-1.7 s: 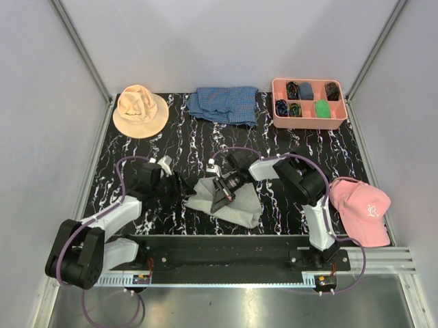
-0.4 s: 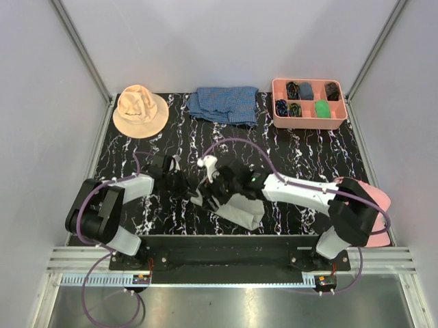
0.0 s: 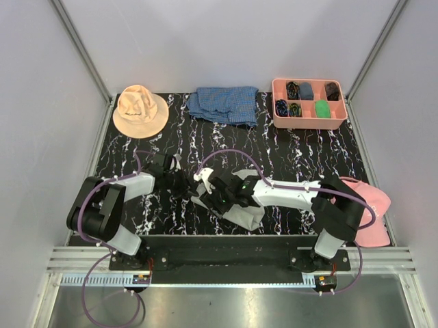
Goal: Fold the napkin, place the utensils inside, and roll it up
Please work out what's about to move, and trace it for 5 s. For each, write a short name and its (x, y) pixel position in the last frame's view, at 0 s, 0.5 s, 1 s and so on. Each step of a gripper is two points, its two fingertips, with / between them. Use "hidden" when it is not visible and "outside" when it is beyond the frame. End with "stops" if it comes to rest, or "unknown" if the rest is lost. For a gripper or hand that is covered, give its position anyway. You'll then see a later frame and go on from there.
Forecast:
grey cloth napkin: (233, 200) (229, 201) (225, 203) (221, 207) (220, 206) stops
robot's left gripper: (198, 195)/(198, 195) (198, 194)/(198, 194) (185, 189)/(195, 183) (174, 197)/(187, 189) (180, 196)/(188, 191) (184, 198)/(188, 196) (188, 197)/(188, 197) (188, 196)/(188, 196) (189, 196)/(189, 196) (188, 194)/(188, 194) (180, 191)/(191, 184)
robot's right gripper: (212, 213)/(220, 203) (213, 214)/(220, 206) (209, 212)/(210, 210) (207, 218)/(207, 218) (207, 215)/(207, 215) (207, 213)/(208, 213) (206, 207)/(210, 206) (207, 206)/(214, 197) (208, 221)/(214, 210) (208, 217)/(213, 210) (208, 209)/(208, 209)

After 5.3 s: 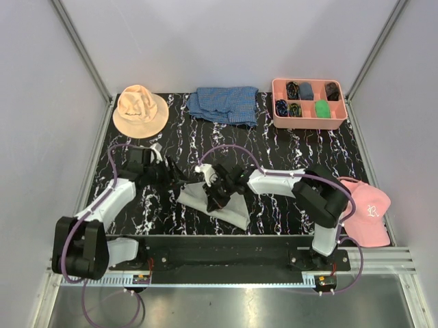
robot's left gripper: (176, 187)/(188, 180) (175, 196)/(186, 190) (179, 195)/(186, 191) (185, 194)/(185, 194) (186, 192)/(186, 192) (187, 191)/(187, 191) (184, 188)/(188, 186) (172, 184)/(183, 177) (176, 191)/(185, 185) (184, 190)/(184, 190) (185, 192)/(185, 192)
robot's right gripper: (209, 209)/(209, 209) (210, 209)/(210, 209) (209, 207)/(209, 207) (206, 196)/(211, 194) (205, 213)/(211, 201) (207, 210)/(211, 201) (205, 204)/(206, 202) (207, 209)/(208, 207) (207, 207)/(208, 206) (206, 207)/(208, 206) (206, 190)/(213, 183)

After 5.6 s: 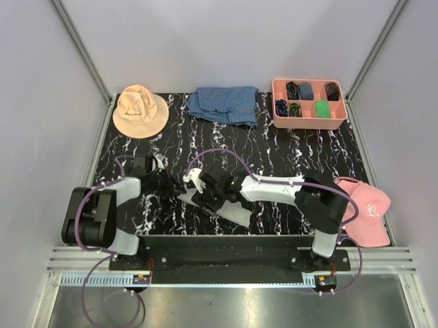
robot's left gripper: (185, 191)/(185, 191) (185, 190)/(186, 190) (175, 187)/(183, 181) (176, 194)/(183, 189) (181, 194)/(181, 194) (182, 192)/(182, 192) (183, 192)/(183, 192) (183, 190)/(183, 190) (173, 186)/(181, 180) (173, 194)/(181, 187) (179, 191)/(180, 191)
robot's right gripper: (206, 212)/(212, 200) (209, 207)/(212, 201) (206, 209)/(208, 206) (206, 207)/(207, 206) (205, 204)/(211, 200) (198, 203)/(206, 190) (202, 212)/(208, 200) (205, 209)/(210, 200) (203, 208)/(205, 204) stops

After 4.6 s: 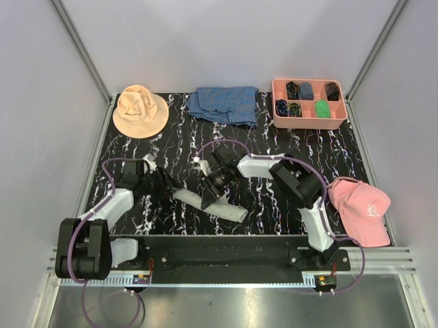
robot's left gripper: (173, 193)/(181, 187) (180, 191)/(180, 191) (181, 193)/(181, 193) (181, 192)/(181, 192) (181, 191)/(181, 191) (174, 187)/(181, 181) (174, 192)/(181, 186) (180, 190)/(182, 188) (182, 189)/(182, 189) (183, 188)/(183, 188) (183, 186)/(183, 186)
robot's right gripper: (203, 208)/(204, 207) (202, 208)/(205, 207) (203, 190)/(211, 182) (203, 211)/(209, 200) (205, 212)/(211, 201) (204, 214)/(206, 210) (205, 211)/(207, 209) (205, 210)/(207, 209) (206, 195)/(214, 189) (208, 209)/(215, 196) (209, 209)/(215, 197)

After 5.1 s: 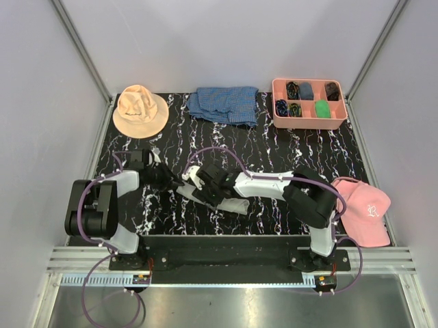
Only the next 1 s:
grey cloth napkin: (212, 199) (211, 196) (215, 188)
robot's left gripper: (183, 185)/(184, 184) (170, 176)/(181, 168) (162, 177)/(176, 169)
robot's right gripper: (208, 206)/(214, 197) (208, 199)/(212, 196) (209, 190)/(217, 188)

